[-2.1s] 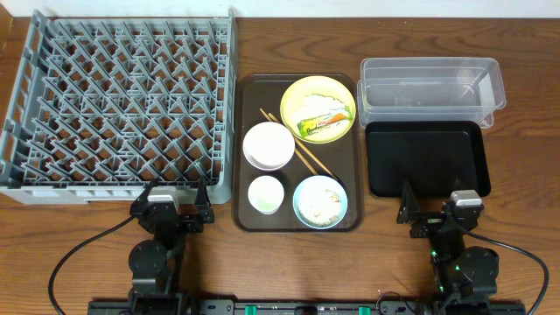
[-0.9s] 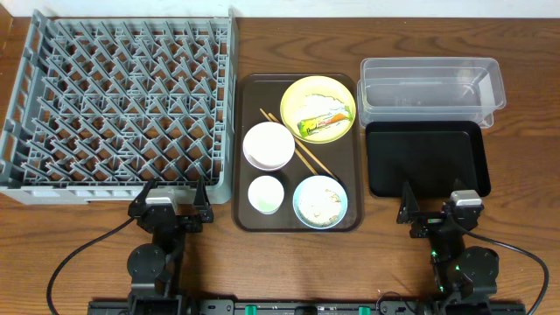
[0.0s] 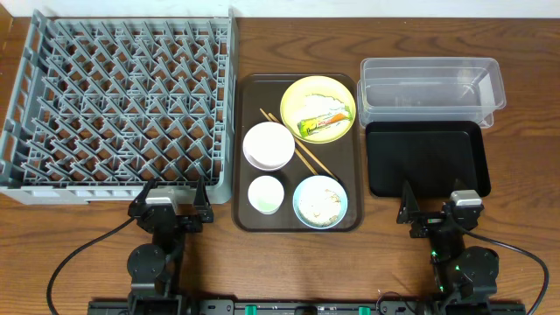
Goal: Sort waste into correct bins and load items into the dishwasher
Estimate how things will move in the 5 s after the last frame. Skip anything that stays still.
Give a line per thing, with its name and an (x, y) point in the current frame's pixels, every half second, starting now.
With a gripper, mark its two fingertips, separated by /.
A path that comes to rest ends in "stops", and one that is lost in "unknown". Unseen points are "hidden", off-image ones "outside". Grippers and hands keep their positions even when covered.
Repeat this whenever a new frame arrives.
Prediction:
robot's left gripper: (156, 180)/(201, 179) (156, 180)/(201, 179) (156, 180)/(201, 179) (156, 180)/(201, 179) (156, 180)/(201, 179) (155, 180)/(201, 178) (148, 169)/(197, 170) (131, 142)/(187, 144) (133, 129)/(188, 129) (143, 125)/(195, 123) (151, 123)/(200, 121)
robot's right gripper: (406, 182)/(452, 181) (406, 182)/(452, 181) (406, 182)/(452, 181) (406, 182)/(452, 181) (406, 182)/(452, 181) (408, 179)/(456, 178) (408, 177)/(462, 165) (406, 141)/(466, 113) (368, 81)/(407, 49) (326, 75)/(354, 46) (299, 122)/(318, 93)

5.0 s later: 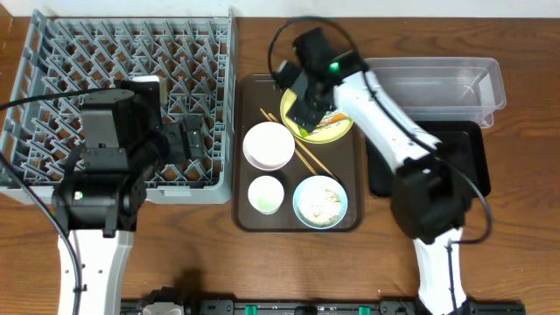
green and orange snack wrapper: (325, 122) (325, 122) (325, 121) (335, 110) (395, 64) (400, 96) (393, 100) stops
crumpled white napkin: (318, 107) (318, 108) hidden hidden hidden (410, 81) (400, 90) stops
robot's left gripper: (151, 123)/(200, 121) (153, 124)/(202, 122) (154, 126)/(202, 124) (154, 126)/(202, 124) (154, 127)/(202, 125) (154, 127)/(202, 125) (156, 123)/(199, 121) (158, 150)/(197, 138) (158, 181)/(192, 161) stops
robot's right gripper: (299, 122)/(318, 93) (311, 128)/(331, 100) (321, 120)/(323, 117) (322, 98)/(322, 98) (410, 58)/(410, 58) (391, 85)/(419, 85) (384, 77)/(427, 76) (361, 99)/(404, 95) (317, 119)/(347, 116) (264, 180)/(290, 172) (271, 195)/(280, 193)

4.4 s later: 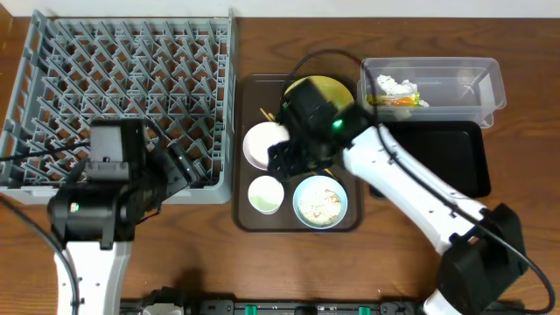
white cup: (266, 194) (265, 196) (263, 199) (271, 166) (271, 120) (270, 123) (261, 116) (257, 107) (248, 109) (248, 112) (247, 115)
robot's left gripper: (156, 182)/(189, 162) (158, 183)/(192, 163) (158, 183)/(192, 163) (177, 169)/(213, 150) (240, 131)/(263, 123) (253, 129)/(264, 125) (257, 130)/(263, 127) (255, 123)/(261, 123) (254, 119)/(260, 120) stops
robot's right gripper: (270, 171)/(298, 164) (268, 197)/(281, 193) (278, 192)/(278, 192) (289, 159)/(289, 159) (287, 113)/(287, 113) (284, 113)/(284, 113) (272, 108)/(272, 108) (272, 113)/(272, 113) (267, 117)/(267, 117) stops

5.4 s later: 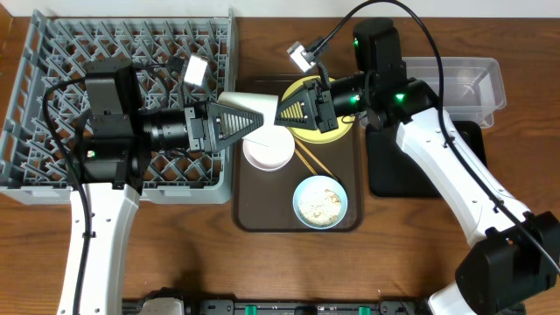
white cup: (248, 117) (250, 121) (252, 121) (242, 118) (185, 144) (194, 161) (197, 164) (202, 169) stops
robot's left gripper: (254, 116)/(260, 119) (254, 116)/(260, 119) (254, 115)/(259, 118) (229, 122)/(246, 115) (164, 146)/(192, 133) (176, 155)/(205, 147) (178, 160)/(210, 151) (173, 163)/(211, 151) (191, 154)/(231, 142) (163, 145)/(200, 126) (123, 158)/(159, 132)
robot's right gripper: (268, 120)/(268, 120) (268, 121)/(268, 121) (269, 123)/(268, 121) (291, 114)/(304, 111) (298, 122)/(325, 117) (297, 128)/(327, 121) (298, 128)/(328, 121) (299, 130)/(329, 123) (305, 132)/(338, 128) (292, 174)/(315, 171) (285, 208)/(302, 202)

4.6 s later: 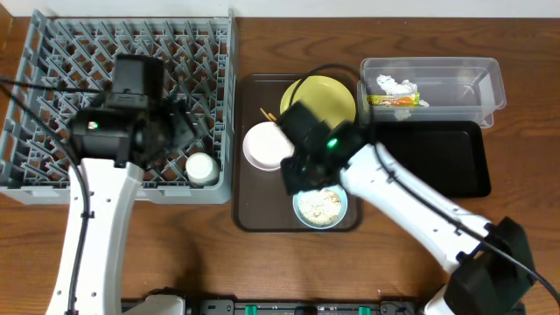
light blue bowl: (319, 202) (319, 202) (319, 202) (347, 177) (376, 153) (398, 148) (411, 156) (422, 154) (421, 154) (423, 146) (416, 135)
leftover rice: (319, 205) (319, 205) (319, 205) (347, 180) (376, 156) (400, 155) (418, 171) (427, 179) (427, 179) (427, 176) (428, 174)
robot's left gripper: (150, 148)/(187, 126) (123, 159)/(159, 133) stops
robot's right gripper: (288, 183)/(310, 179) (290, 212)/(301, 208) (296, 213)/(297, 213) (298, 207)/(298, 207) (345, 154)/(345, 154) (385, 146)/(385, 146) (409, 150)/(409, 150) (427, 148)/(427, 148) (428, 146)/(428, 146) (437, 132)/(437, 132) (420, 127)/(420, 127)

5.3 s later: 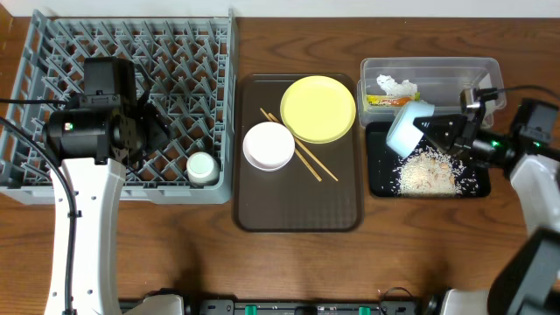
light blue bowl: (409, 128) (342, 156) (314, 179) (308, 191) (300, 191) (301, 188) (297, 190) stops
robot's left gripper: (121, 157)/(157, 131) (121, 156)/(157, 129) (121, 155)/(157, 129) (121, 156)/(157, 130) (133, 150)/(170, 126) (200, 172)/(238, 162) (248, 190)/(284, 186) (254, 193)/(286, 189) (258, 194)/(283, 191) (261, 199)/(278, 197) (270, 203)/(284, 203)
robot's right gripper: (415, 120)/(415, 120) (320, 150)/(320, 150) (284, 187)/(284, 187) (291, 198)/(292, 197) (276, 191)/(301, 183) (350, 110)/(389, 116) (360, 111)/(403, 117) (362, 116)/(406, 121) (364, 116)/(409, 120) (365, 117)/(410, 122) (367, 120)/(412, 124)

